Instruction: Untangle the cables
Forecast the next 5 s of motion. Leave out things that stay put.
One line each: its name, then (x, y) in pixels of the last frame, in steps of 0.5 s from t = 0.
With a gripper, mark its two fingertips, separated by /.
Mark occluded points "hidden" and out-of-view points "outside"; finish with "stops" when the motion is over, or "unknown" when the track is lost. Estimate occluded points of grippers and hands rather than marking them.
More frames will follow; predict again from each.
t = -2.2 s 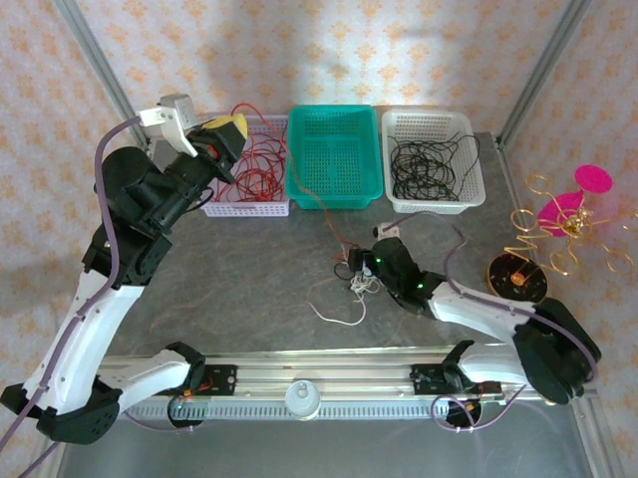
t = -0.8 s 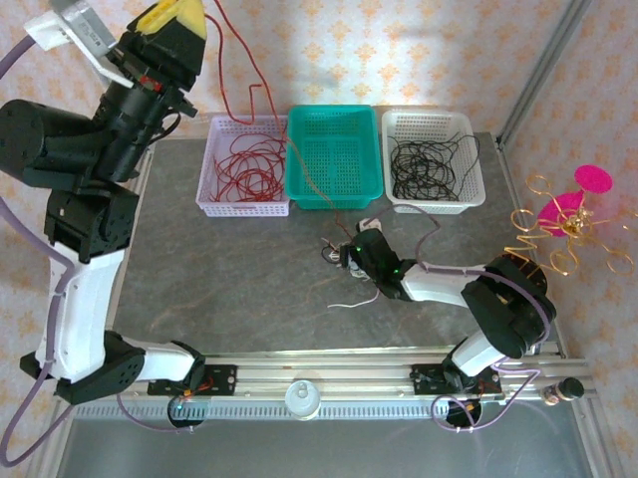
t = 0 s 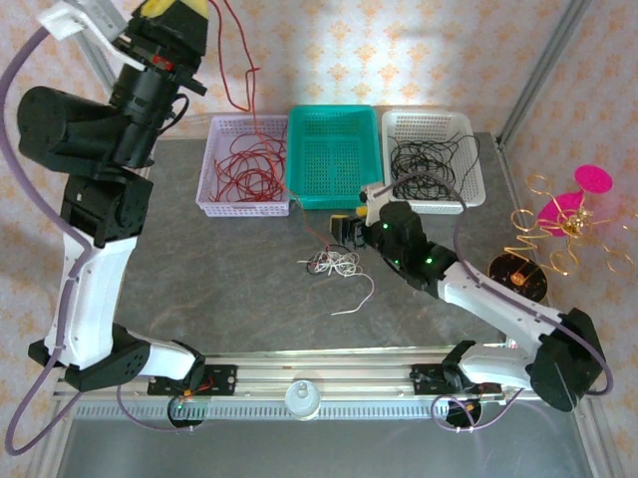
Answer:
red cable: (261, 129) (273, 145) (284, 158) (291, 160) (292, 157) (288, 145) (285, 141) (277, 131) (265, 135) (264, 160) (273, 187)
short white cable: (354, 284) (354, 284) (354, 284) (354, 284) (354, 284) (354, 284) (354, 284) (354, 284) (340, 269) (332, 256) (334, 252)
long knotted white cable: (333, 261) (333, 260) (333, 260) (333, 260) (333, 260) (333, 260) (333, 260) (333, 260) (329, 240) (333, 228) (345, 233)
black cable: (325, 258) (325, 257) (325, 257) (325, 257) (325, 257) (325, 257) (325, 257) (325, 257) (331, 237) (339, 223) (350, 227)
robot's left gripper: outside (244, 31)/(244, 31) (266, 63)/(266, 63) (267, 64)/(267, 64) (272, 72)/(272, 72) (255, 46)/(255, 46) (247, 36)/(247, 36) (219, 12)/(219, 12) (210, 13)/(210, 13) (205, 89)/(205, 89) (208, 110)/(208, 110)
robot's right gripper: (335, 218)/(357, 211) (294, 139)/(311, 134) (285, 131)/(295, 132) (296, 134)/(296, 135) (308, 175)/(309, 176) (313, 218)/(317, 226) (319, 217)/(331, 213) (311, 226)/(323, 218) (312, 209)/(312, 209) (333, 179)/(333, 179) (344, 190)/(345, 190)

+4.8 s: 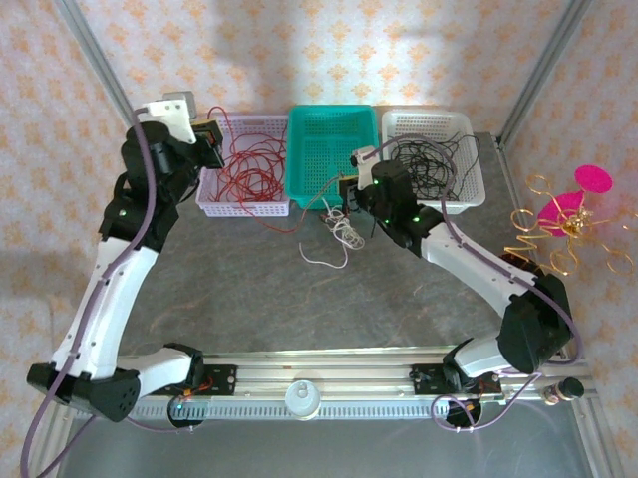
red cable: (275, 194) (277, 185) (282, 181) (283, 184) (284, 186) (281, 184) (280, 169) (281, 149) (261, 150) (245, 154) (245, 167)
short white cable: (331, 250) (328, 260) (318, 274) (321, 271) (325, 268) (318, 253) (320, 243) (332, 244) stops
long knotted white cable: (343, 228) (339, 238) (328, 248) (330, 245) (333, 242) (325, 227) (317, 223) (313, 232) stops
black cable: (346, 220) (345, 233) (337, 243) (337, 238) (336, 234) (324, 220) (318, 217) (321, 224) stops
robot's left gripper: (212, 121)/(212, 121) (215, 120)/(226, 119) (204, 153)/(240, 153) (275, 178)/(298, 197) (306, 197)/(313, 209) (311, 194)/(311, 194) (309, 168)/(309, 168) (285, 127)/(285, 127) (227, 90)/(227, 90) (221, 112)/(221, 112) (217, 139)/(229, 134)
robot's right gripper: (342, 181)/(342, 181) (333, 200)/(334, 200) (327, 200)/(327, 200) (322, 208)/(323, 207) (325, 200)/(326, 199) (323, 198)/(333, 193) (312, 203)/(322, 200) (332, 239)/(342, 238) (350, 243)/(362, 242) (344, 246)/(356, 245) (316, 226)/(331, 225)

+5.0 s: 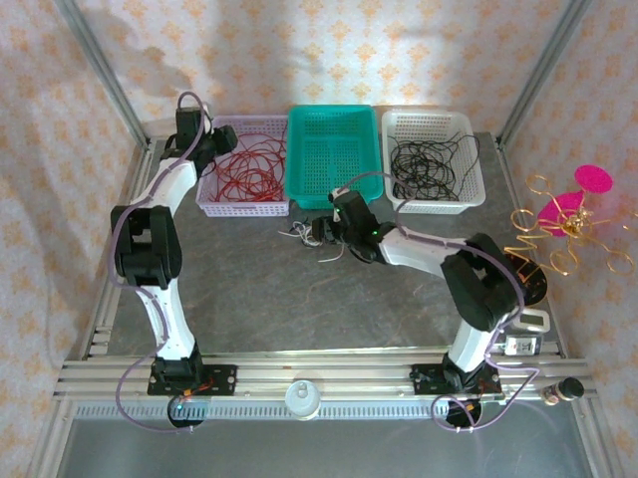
short white cable: (333, 243) (329, 249) (358, 276) (359, 276) (361, 280) (370, 275) (370, 275) (373, 275) (375, 276) (375, 276) (372, 270)
long knotted white cable: (312, 233) (313, 240) (341, 263) (342, 266) (346, 274) (349, 271) stops
black cable: (321, 227) (318, 237) (336, 255) (336, 256) (341, 264) stops
robot's left gripper: (217, 139)/(229, 134) (208, 147)/(226, 140) (199, 125)/(220, 117) (196, 126)/(219, 120) (248, 194)/(268, 193) (309, 225)/(322, 230) (325, 233)/(337, 239) (326, 230)/(338, 237) (337, 242)/(348, 250) stops
robot's right gripper: (316, 226)/(331, 224) (330, 246)/(344, 245) (362, 268)/(376, 268) (335, 245)/(349, 246) (331, 259)/(344, 258) (387, 245)/(398, 248) (388, 267)/(394, 269) (388, 271)/(390, 272) (384, 254)/(394, 257) (378, 290)/(387, 293) (387, 290)/(388, 290)

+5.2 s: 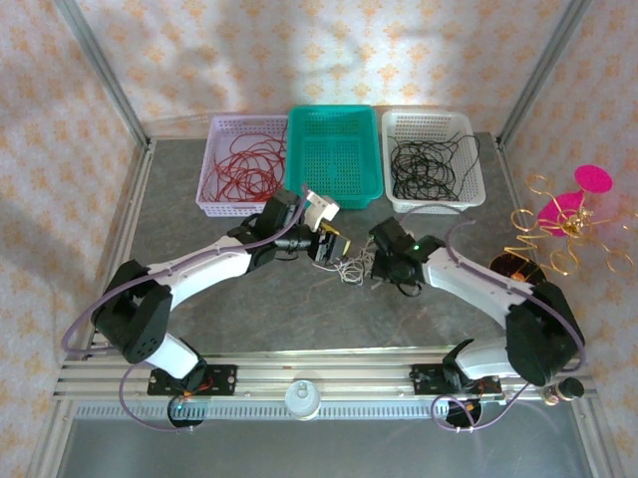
short white cable: (370, 265) (358, 241) (353, 231) (349, 220) (344, 204) (338, 188) (330, 165) (319, 139) (313, 119) (325, 145) (321, 141)
long knotted white cable: (350, 269) (346, 262) (342, 259) (341, 257) (340, 254) (339, 250) (335, 244) (330, 236) (331, 229) (337, 261) (321, 253)
black cable: (341, 262) (342, 265) (340, 268) (339, 268) (339, 268) (340, 267) (343, 268) (347, 271) (353, 273) (347, 263) (336, 261)
robot's left gripper: (338, 234)/(348, 242) (325, 202)/(335, 215) (348, 214)/(354, 230) (354, 206)/(354, 206) (338, 185)/(338, 185) (339, 187)/(339, 187) (341, 189)/(341, 189) (340, 153)/(340, 153) (325, 97)/(325, 97) (336, 119)/(336, 119) (333, 120)/(333, 120)
robot's right gripper: (386, 272)/(387, 272) (369, 222)/(369, 222) (356, 216)/(357, 216) (354, 207)/(354, 206) (385, 177)/(405, 175) (333, 241)/(343, 229) (329, 215)/(332, 212) (337, 256)/(340, 254) (352, 266)/(362, 260) (328, 221)/(340, 208) (313, 232)/(319, 228)

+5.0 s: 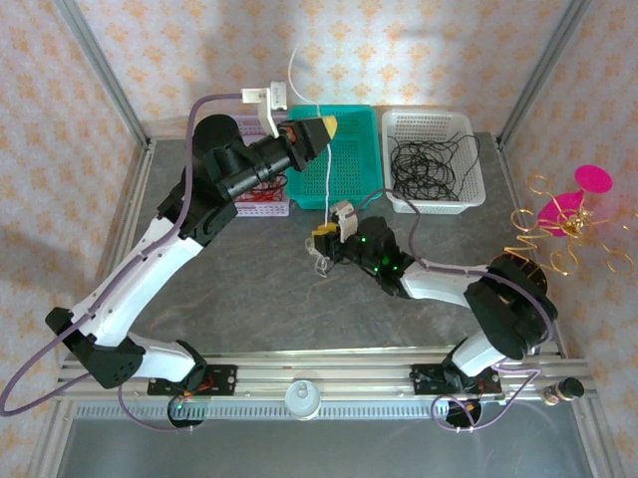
short white cable: (321, 141) (325, 133) (323, 119) (330, 115) (338, 123) (341, 147) (343, 166) (340, 174) (337, 176) stops
long knotted white cable: (321, 253) (325, 273) (330, 290) (332, 295) stops
black cable: (336, 261) (332, 266) (332, 275) (336, 282) stops
robot's left gripper: (333, 119)/(333, 119) (308, 55)/(308, 55) (311, 32)/(311, 32) (316, 7)/(316, 7) (329, 45)/(329, 45) (332, 99)/(332, 99) (339, 160)/(341, 160) (321, 175)/(335, 173) (304, 163)/(321, 162) (286, 214)/(304, 214) (285, 252)/(300, 253)
robot's right gripper: (313, 233)/(319, 229) (333, 263)/(339, 260) (346, 250)/(359, 246) (375, 232)/(391, 231) (387, 231)/(404, 233) (387, 235)/(404, 238) (381, 242)/(397, 245) (377, 245)/(393, 249) (366, 249)/(381, 252) (359, 254)/(373, 256) (331, 261)/(345, 260)

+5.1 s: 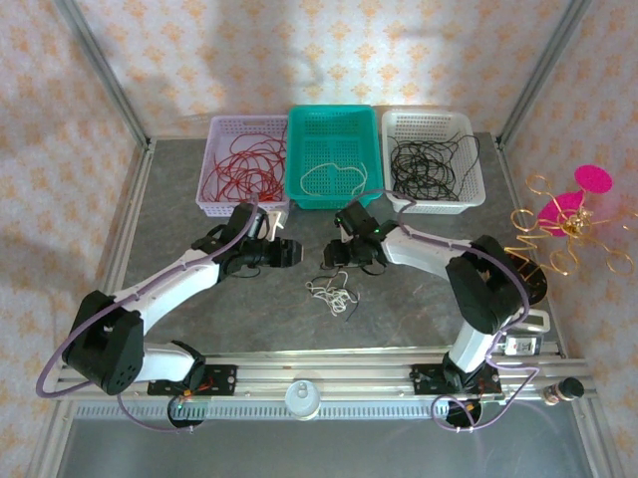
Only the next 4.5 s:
black cable: (336, 282) (336, 282) (336, 282) (336, 281) (334, 277) (328, 272) (326, 270) (325, 267) (325, 237) (321, 219)
robot's left gripper: (286, 251)/(300, 252) (284, 248)/(299, 248) (285, 247)/(299, 248) (285, 247)/(299, 247) (292, 243)/(305, 245) (304, 229)/(317, 240) (317, 242)/(320, 246) (317, 233)/(317, 233) (321, 199)/(321, 199) (321, 181)/(321, 181)
robot's right gripper: (329, 260)/(343, 259) (338, 263)/(350, 262) (338, 263)/(350, 264) (338, 266)/(342, 267) (340, 255)/(340, 255) (329, 237)/(329, 237) (322, 233)/(322, 234) (338, 216)/(348, 223) (333, 253)/(344, 243) (308, 248)/(314, 237)

